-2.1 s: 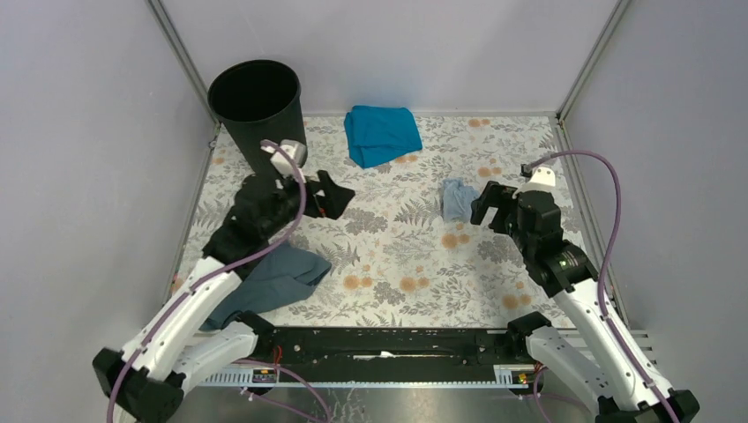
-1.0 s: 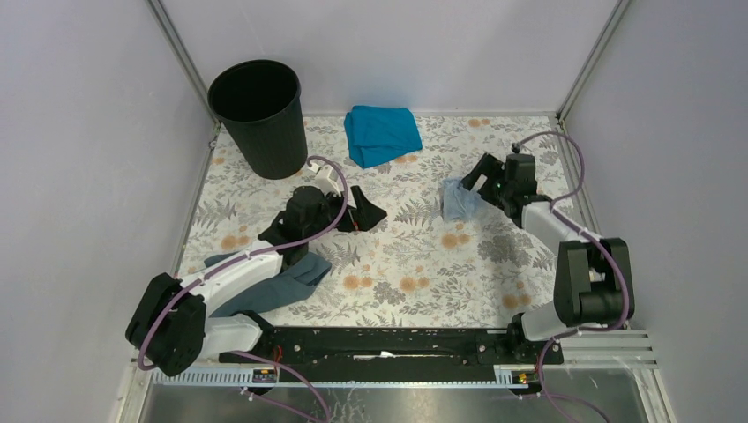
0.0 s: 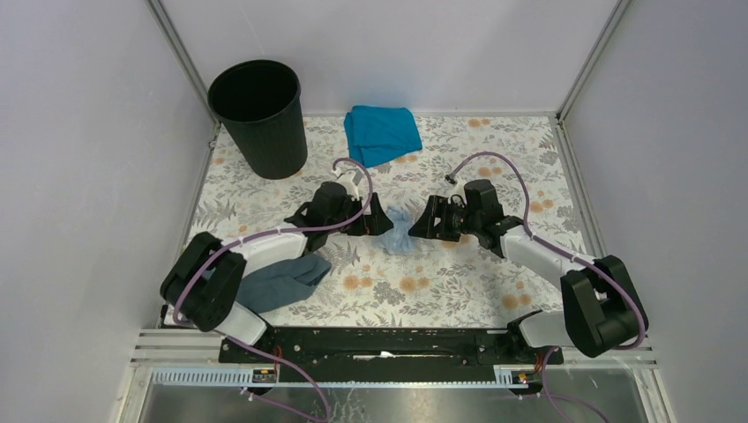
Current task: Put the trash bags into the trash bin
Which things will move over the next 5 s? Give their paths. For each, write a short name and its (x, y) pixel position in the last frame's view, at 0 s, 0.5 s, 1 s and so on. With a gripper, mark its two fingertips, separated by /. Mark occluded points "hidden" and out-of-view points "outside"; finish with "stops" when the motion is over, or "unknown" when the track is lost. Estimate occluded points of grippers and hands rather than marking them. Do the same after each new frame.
light blue plastic bag: (397, 231) (395, 235) (404, 236) (407, 241) (402, 250) (397, 249) (388, 242) (408, 232) (412, 241) (417, 231) (411, 226)
robot's left gripper: (368, 225)/(393, 225) (381, 234)/(388, 235) (377, 235)/(380, 236) (366, 229)/(371, 230) (390, 227)/(409, 231) (388, 230)/(389, 230) (365, 223)/(367, 223) (367, 233)/(384, 233) (383, 248)/(399, 246) (405, 243)/(406, 243) (376, 226)/(376, 226)
robot's right gripper: (409, 232)/(427, 234) (400, 235)/(414, 239) (412, 242)/(412, 242) (433, 247)/(433, 247) (414, 257)/(414, 257) (417, 261)/(417, 261) (429, 251)/(429, 251) (428, 240)/(428, 240) (419, 234)/(419, 234) (414, 228)/(414, 228) (458, 216)/(458, 216)

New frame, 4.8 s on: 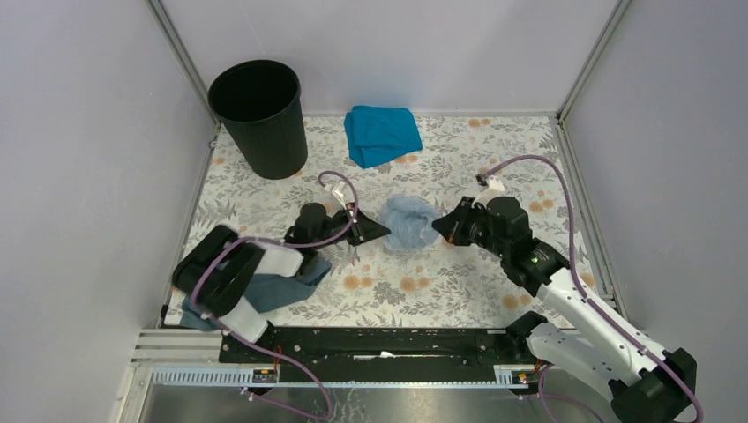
light blue plastic bag: (409, 223) (415, 232) (397, 248) (388, 255) (387, 257) (390, 256) (393, 243) (404, 212) (409, 219) (404, 226) (419, 242)
robot's left gripper: (389, 229)/(389, 229) (373, 241)/(373, 241) (372, 258)/(372, 258) (370, 259)/(370, 259) (370, 259)/(370, 259) (372, 261)/(372, 261) (370, 255)/(370, 255) (356, 208)/(356, 208) (382, 206)/(382, 206) (358, 185)/(358, 185) (382, 249)/(382, 249)
robot's right gripper: (434, 222)/(434, 222) (479, 217)/(481, 217) (428, 242)/(451, 234) (402, 243)/(421, 224) (401, 233)/(417, 215) (396, 227)/(411, 207) (416, 208)/(416, 208) (437, 179)/(437, 179) (414, 174)/(439, 174) (425, 195)/(453, 196) (416, 211)/(440, 224)

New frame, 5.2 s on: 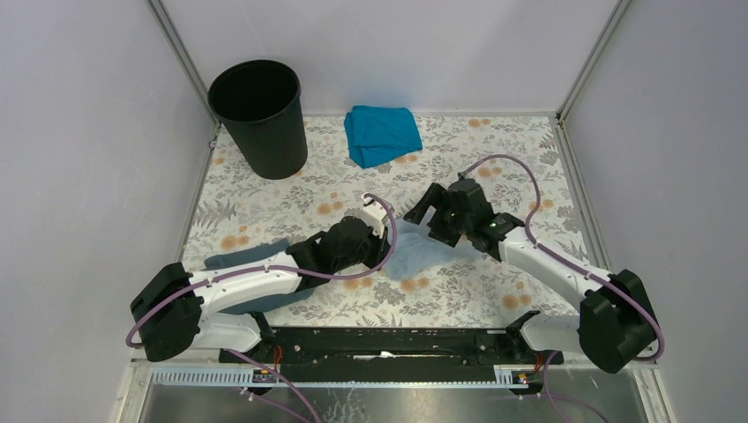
light blue plastic bag: (425, 250) (394, 240) (370, 228) (381, 247) (377, 233) (357, 217) (338, 212) (344, 208) (341, 210) (352, 223) (375, 233)
robot's left gripper: (392, 249)/(392, 249) (395, 257)/(403, 263) (357, 216)/(383, 229) (342, 234)/(360, 228) (348, 214)/(348, 214) (338, 189)/(338, 189) (334, 176)/(334, 176) (334, 173)/(334, 173) (333, 174)/(333, 174) (332, 195)/(359, 198) (345, 231)/(363, 232)
robot's right gripper: (405, 217)/(429, 232) (390, 236)/(391, 237) (377, 233)/(377, 233) (381, 242)/(381, 242) (393, 232)/(393, 232) (413, 227)/(436, 221) (364, 238)/(384, 225) (349, 235)/(375, 224) (357, 213)/(358, 213) (384, 229)/(384, 229) (401, 236)/(401, 236)

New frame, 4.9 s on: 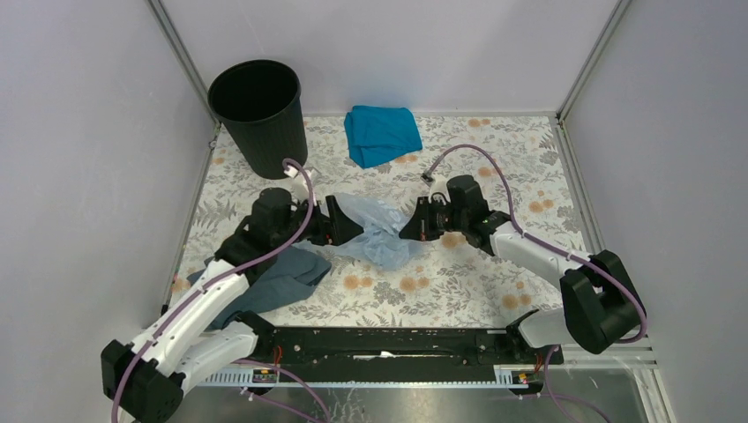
light blue plastic bag: (374, 231) (384, 242) (380, 243) (389, 231) (390, 225) (388, 223) (393, 216) (402, 218) (408, 222) (413, 220) (411, 213)
robot's left gripper: (344, 227)/(363, 228) (365, 246)/(383, 246) (374, 238)/(375, 238) (380, 228)/(380, 228) (381, 243)/(381, 243) (390, 248)/(390, 248) (403, 221)/(403, 221) (386, 230)/(409, 240) (371, 244)/(398, 251) (400, 250)/(412, 252) (398, 222)/(398, 222)
robot's right gripper: (400, 235)/(400, 235) (402, 240)/(402, 240) (406, 243)/(406, 243) (399, 252)/(420, 242) (437, 221)/(439, 221) (429, 213)/(459, 211) (438, 208)/(468, 213) (437, 214)/(465, 223) (423, 253)/(448, 255) (429, 246)/(457, 246) (436, 246)/(464, 246)

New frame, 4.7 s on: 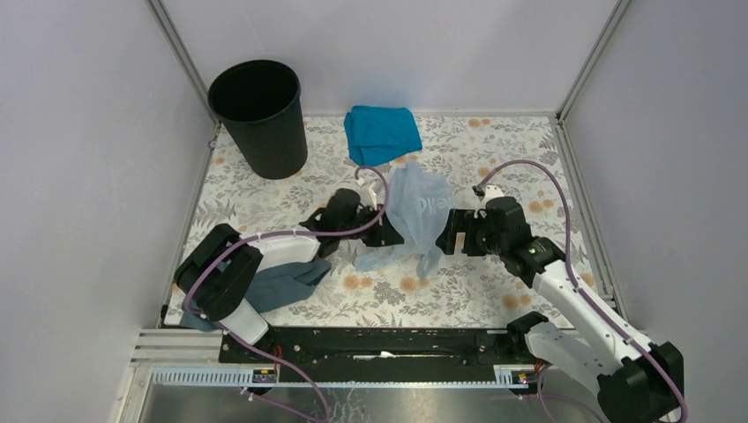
light blue plastic bag: (415, 217) (408, 210) (406, 206) (406, 206) (406, 206) (406, 205) (410, 202) (415, 201) (420, 202) (419, 149) (428, 52)
robot's left gripper: (404, 239)/(404, 239) (397, 214)/(397, 214) (396, 209)/(396, 209) (398, 202)/(398, 202) (398, 199)/(398, 199) (367, 209)/(382, 204) (366, 256)/(396, 263) (381, 268)/(412, 281) (386, 260)/(388, 261) (386, 165)/(386, 165) (348, 75)/(348, 75)
robot's right gripper: (437, 242)/(466, 241) (429, 245)/(455, 245) (428, 246)/(450, 245) (427, 243)/(446, 240) (432, 248)/(434, 247) (439, 228)/(439, 228) (437, 221)/(437, 221) (439, 223)/(439, 223) (449, 235)/(449, 235) (457, 189)/(457, 189) (500, 102)/(500, 102)

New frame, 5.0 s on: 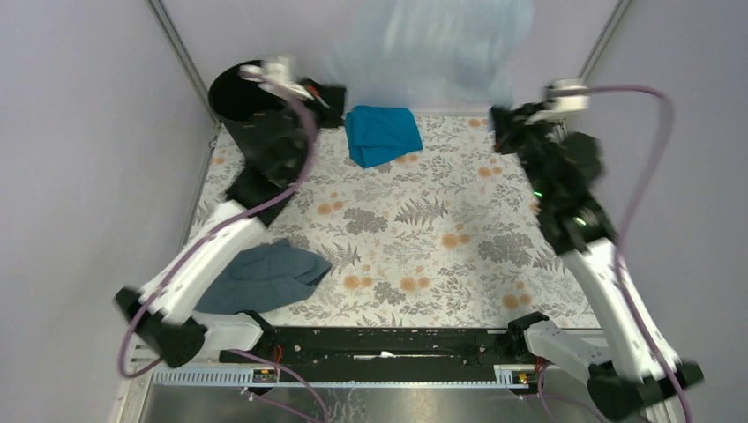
light blue plastic bag: (429, 44) (429, 112) (421, 135) (412, 51) (404, 133) (417, 129) (411, 124) (391, 193) (390, 233) stops
robot's left gripper: (354, 89)/(354, 89) (402, 81)/(402, 81) (368, 179)/(368, 179) (342, 53)/(342, 53) (337, 245)/(337, 245) (361, 148)/(361, 148) (398, 190)/(398, 190) (399, 186)/(399, 186) (403, 185)/(403, 185) (391, 182)/(391, 182) (389, 189)/(389, 189)
robot's right gripper: (486, 112)/(486, 112) (469, 74)/(469, 74) (453, 178)/(453, 178) (491, 73)/(491, 73) (455, 230)/(455, 230) (457, 161)/(457, 161) (413, 189)/(413, 189) (400, 196)/(406, 190) (388, 207)/(409, 190) (422, 184)/(455, 174) (417, 163)/(446, 154)

